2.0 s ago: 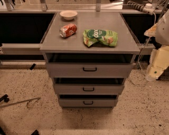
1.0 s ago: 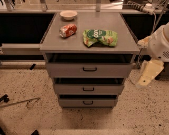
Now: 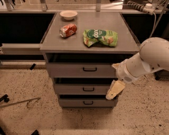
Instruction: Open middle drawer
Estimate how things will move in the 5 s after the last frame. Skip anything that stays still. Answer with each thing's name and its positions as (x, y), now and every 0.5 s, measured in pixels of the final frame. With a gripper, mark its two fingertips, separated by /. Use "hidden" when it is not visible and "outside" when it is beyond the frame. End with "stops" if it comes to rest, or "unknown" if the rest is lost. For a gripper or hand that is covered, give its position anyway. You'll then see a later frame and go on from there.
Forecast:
robot gripper: (108, 98)/(112, 65) (103, 108)/(108, 75) (95, 121)/(101, 90) (91, 126)/(97, 96) (88, 124)/(97, 96) (86, 120)/(97, 96) (87, 114)/(99, 91) (86, 112)/(99, 90) (86, 106)/(101, 85) (85, 100)/(100, 80) (84, 95)/(98, 78)

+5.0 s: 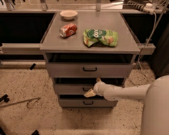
robot gripper: (84, 95)/(98, 78) (84, 95)/(98, 77) (84, 96)/(98, 77) (83, 98)/(97, 79) (83, 103)/(97, 82) (83, 103)/(97, 82) (83, 103)/(97, 82) (83, 101)/(96, 81) (83, 102)/(95, 81) (83, 103)/(95, 82) (86, 106)/(96, 85)

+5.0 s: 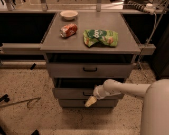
grey drawer with black handle: (89, 89) (89, 89) (89, 90) (89, 90) (89, 91) (89, 91) (89, 91) (89, 93) (89, 93) stops
robot gripper: (86, 106)/(96, 85) (86, 106)/(96, 85) (86, 108)/(96, 86) (86, 109)/(96, 87) (86, 109)/(96, 88) (86, 109)/(96, 88) (86, 110)/(97, 89) (87, 111)/(97, 91) (86, 112)/(98, 92) (86, 113)/(98, 93) (87, 114)/(98, 94)

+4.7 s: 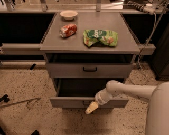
grey drawer with black handle: (89, 94) (89, 94) (89, 95) (89, 96) (89, 96) (89, 96) (89, 96) (89, 97) (89, 99) stops
robot gripper: (87, 113)/(98, 93) (87, 114)/(99, 94) (88, 115)/(101, 95) (90, 116)/(105, 98) (94, 120)/(109, 101) (90, 115)/(105, 96) (87, 113)/(101, 94) (87, 115)/(101, 96) (91, 118)/(105, 100) (91, 121)/(105, 102) (91, 123)/(105, 104)

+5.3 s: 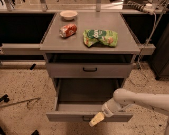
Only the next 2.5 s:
grey drawer with black handle: (89, 101) (89, 102) (89, 102) (89, 103) (90, 104) (90, 106)
robot gripper: (91, 125)/(105, 105) (91, 127)/(106, 107) (91, 129)/(106, 108) (91, 130)/(105, 109) (91, 132)/(106, 112) (92, 134)/(107, 114)

